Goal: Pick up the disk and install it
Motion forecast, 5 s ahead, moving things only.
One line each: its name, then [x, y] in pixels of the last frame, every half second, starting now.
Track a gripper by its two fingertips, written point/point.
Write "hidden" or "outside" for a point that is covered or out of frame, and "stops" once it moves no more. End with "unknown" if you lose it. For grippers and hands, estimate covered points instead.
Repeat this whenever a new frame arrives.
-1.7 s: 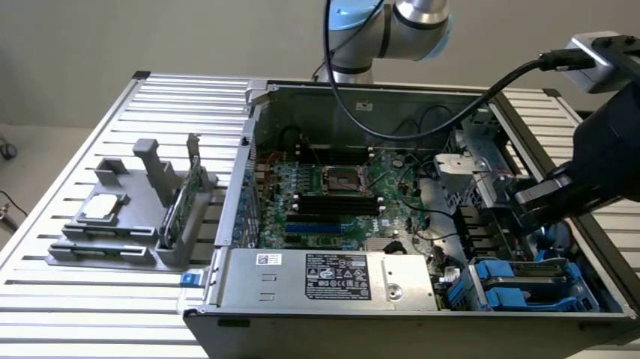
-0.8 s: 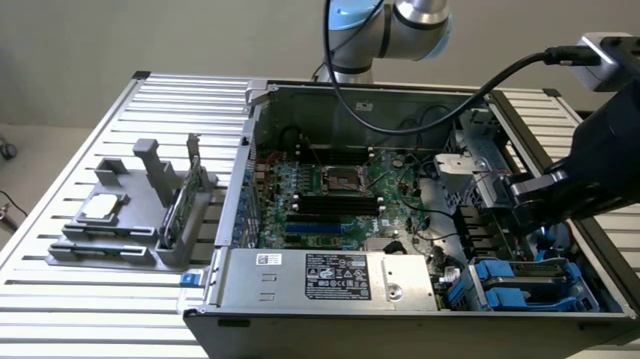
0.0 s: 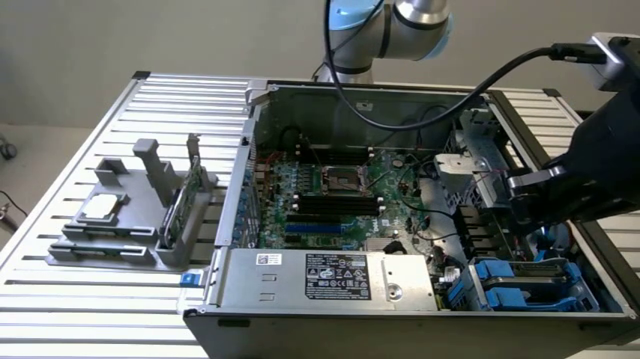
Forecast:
gripper: [515, 231]/[515, 231] [516, 231]/[515, 231] [516, 231]/[516, 231] [518, 231]/[517, 231] [519, 232]/[519, 232] [521, 232]/[520, 232] [523, 233]/[523, 233] [526, 233]/[525, 233] [528, 234]/[527, 233] [531, 231]/[530, 231] [534, 227]/[534, 227]

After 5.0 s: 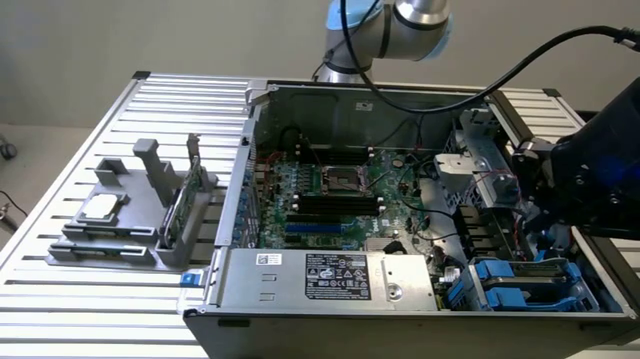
black drive connector with blue cable: [530, 228] [536, 229] [543, 231] [548, 237] [551, 243] [552, 248] [551, 251] stops
gripper: [534, 227]/[534, 227] [546, 223]/[546, 223] [558, 224]/[558, 223] [566, 230]/[565, 230] [569, 241]/[568, 241] [568, 250]/[567, 249] [566, 257]/[565, 256] [569, 260]/[561, 255] [572, 264]/[563, 258] [577, 271]/[562, 261] [577, 273]/[561, 262]

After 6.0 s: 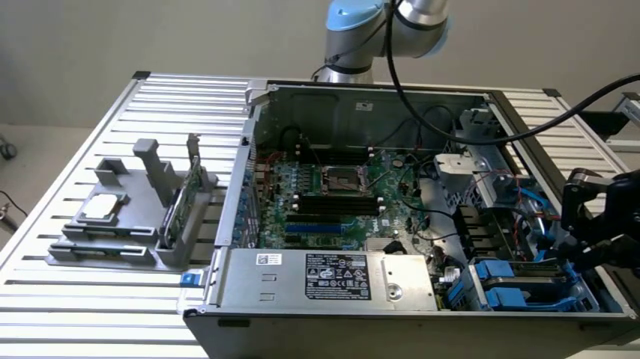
gripper: [578, 267]/[562, 257] [577, 265]/[562, 255] [574, 263]/[559, 253] [576, 263]/[562, 253] [574, 262]/[559, 252] [573, 261]/[559, 250] [572, 261]/[558, 251] [572, 262]/[558, 251] [566, 258]/[561, 254] [561, 258]/[556, 253] [556, 254]/[551, 250]

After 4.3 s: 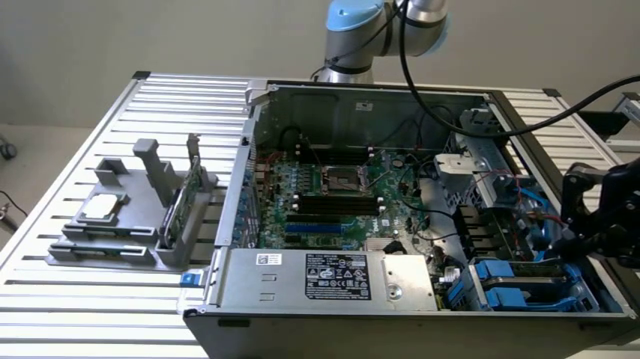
black drive connector with blue cable: [548, 250] [545, 248] [543, 245] [539, 243] [536, 241] [534, 240] [534, 241] stops
gripper: [564, 258]/[559, 254] [557, 256]/[553, 252] [555, 250]/[550, 246] [552, 248]/[547, 243] [547, 246]/[543, 242] [547, 245]/[543, 240] [546, 244]/[542, 239] [546, 242]/[542, 237] [544, 241]/[540, 237] [544, 250]/[540, 245] [547, 262]/[543, 257]

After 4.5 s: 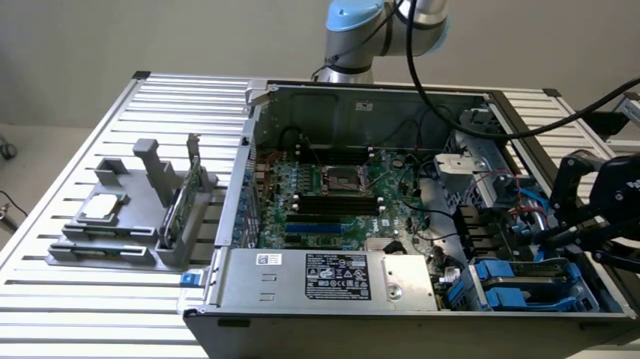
black drive connector with blue cable: [533, 242] [534, 246] [536, 249] [538, 252] [539, 255] [539, 256] [538, 257] [538, 257] [537, 258] [536, 261] [536, 264]
gripper: [544, 250]/[540, 245] [547, 262]/[543, 257] [547, 262]/[544, 257] [549, 260]/[545, 255] [550, 261]/[546, 255] [551, 262]/[547, 257] [547, 264]/[544, 258] stops

